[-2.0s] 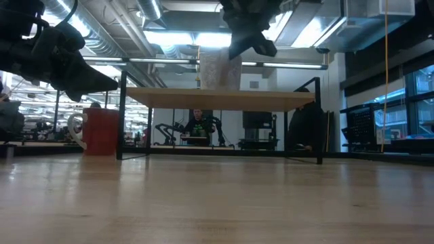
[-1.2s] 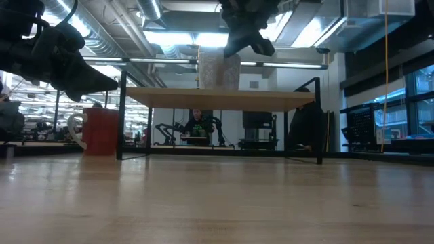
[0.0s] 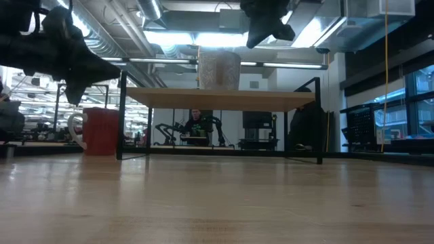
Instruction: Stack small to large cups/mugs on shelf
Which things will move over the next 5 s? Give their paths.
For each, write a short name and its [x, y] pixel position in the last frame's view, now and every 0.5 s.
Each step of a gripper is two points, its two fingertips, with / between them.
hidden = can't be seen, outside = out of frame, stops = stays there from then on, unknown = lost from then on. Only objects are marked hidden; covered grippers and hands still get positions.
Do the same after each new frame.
robot's left gripper: [121, 74]/[120, 71] [123, 34]/[122, 31] outside [96, 6]/[97, 4] [89, 18]/[93, 15] [104, 49]/[110, 47] [120, 50]/[125, 46] [112, 79]/[117, 78] [104, 96]/[110, 95] [105, 94]/[113, 94] [96, 98]/[105, 97]
robot's right gripper: [248, 45]/[249, 46] [252, 45]/[253, 46] [252, 44]/[253, 45] [253, 47]/[254, 48] [255, 15]/[261, 20] [272, 1]/[281, 6] [277, 4]/[285, 8] [277, 4]/[285, 8] [277, 4]/[285, 8] [277, 4]/[285, 8] [274, 2]/[281, 7]

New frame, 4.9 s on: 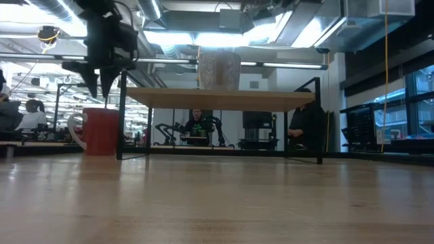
red mug with white handle: [98, 131] [98, 131] [98, 131] [98, 131] [96, 131] [96, 131] [96, 131] [98, 131] [98, 131] [83, 128] [76, 126]
robot's left gripper: [95, 98]/[104, 98] [78, 95]/[88, 97] [81, 90]/[92, 92] [80, 103]/[92, 104] [74, 108]/[86, 109] [75, 113]/[86, 114] [80, 113]/[84, 113] [80, 113]/[83, 113] [84, 113]/[85, 113] [70, 106]/[71, 106] [65, 100]/[66, 100]
robot's right gripper: [275, 3]/[282, 7] [273, 3]/[280, 7] outside/[271, 2] outside outside outside outside outside outside outside outside

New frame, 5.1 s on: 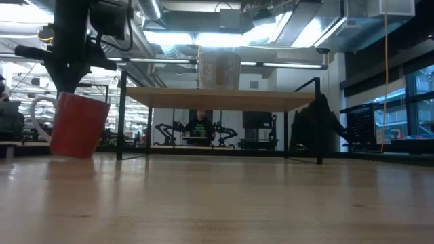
red mug with white handle: [75, 125] [66, 123] [77, 121] [101, 118] [119, 115] [132, 111] [146, 107] [146, 107] [146, 122] [149, 123] [154, 123]
robot's left gripper: [65, 100]/[65, 100] [56, 96]/[56, 96] [59, 97]/[59, 97] [88, 96]/[88, 96] [109, 97]/[110, 97] [125, 90]/[126, 90] [126, 90]/[127, 89] [127, 90]/[128, 89] [129, 89]/[133, 87] [127, 89]/[131, 87] [135, 86]/[139, 83]

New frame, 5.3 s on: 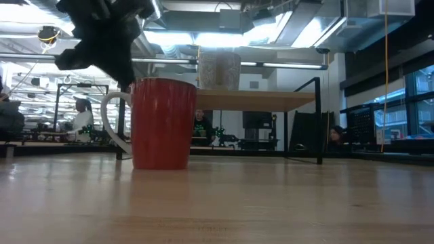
red mug with white handle: [157, 123] [157, 123] [157, 123] [157, 123] [176, 122] [199, 121] [205, 121] stops
robot's left gripper: [127, 87]/[130, 84] [105, 106]/[106, 106] [112, 115]/[112, 115] [140, 108]/[140, 108] [158, 119]/[158, 119] [181, 113]/[181, 113] [155, 134]/[155, 134] [123, 113]/[124, 113] [107, 112]/[107, 112] [81, 117]/[81, 117] [69, 118]/[69, 118]
robot's right gripper: outside outside [292, 1]/[292, 1] [277, 2]/[277, 3] [279, 2]/[279, 3] [279, 1]/[280, 3] [266, 25]/[273, 33] [252, 30]/[273, 49] [258, 13]/[287, 32] [235, 32]/[265, 53] [213, 65]/[243, 81]

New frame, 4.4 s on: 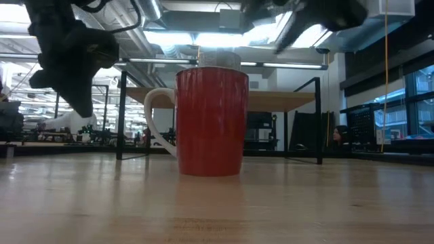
red mug with white handle: [205, 121] [205, 121] [204, 121] [203, 121] [210, 121] [238, 119] [269, 116] [275, 119] [283, 124] stops
robot's left gripper: [87, 116]/[87, 116] [69, 119]/[69, 119] [76, 116]/[76, 116] [77, 116]/[77, 116] [78, 116]/[78, 116] [78, 116]/[78, 116] [79, 116]/[79, 116] [78, 116]/[78, 116] [78, 116]/[78, 116] [79, 116]/[79, 116] [116, 107]/[116, 107]
robot's right gripper: [241, 30]/[272, 52] [217, 64]/[247, 81] [223, 74]/[253, 85] [232, 86]/[258, 94] [236, 102]/[257, 107] [268, 106]/[274, 107] [285, 88]/[289, 88] [284, 98]/[286, 99] [281, 103]/[284, 103] [276, 100]/[283, 100] [251, 43]/[265, 47]

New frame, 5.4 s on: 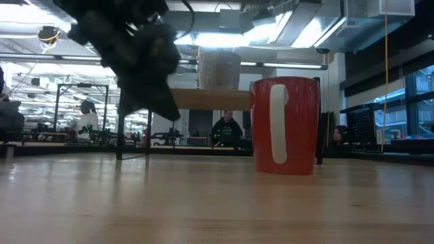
red mug with white handle: [285, 125] [285, 125] [294, 125] [304, 125] [304, 125] [304, 125] [304, 125] [304, 125] [306, 123] [310, 121] [313, 118]
robot's left gripper: [176, 118]/[176, 118] [218, 124]/[218, 124] [258, 110]/[258, 110] [265, 100]/[265, 100] [261, 98]/[261, 98] [201, 110]/[201, 110] [151, 110]/[152, 110] [137, 115]/[137, 115] stops
robot's right gripper: outside outside outside outside [367, 21]/[406, 24] [343, 34]/[373, 38] [345, 53]/[373, 62] [328, 79]/[353, 88] [327, 98]/[352, 106] [331, 103]/[339, 105] [334, 103]/[338, 104]

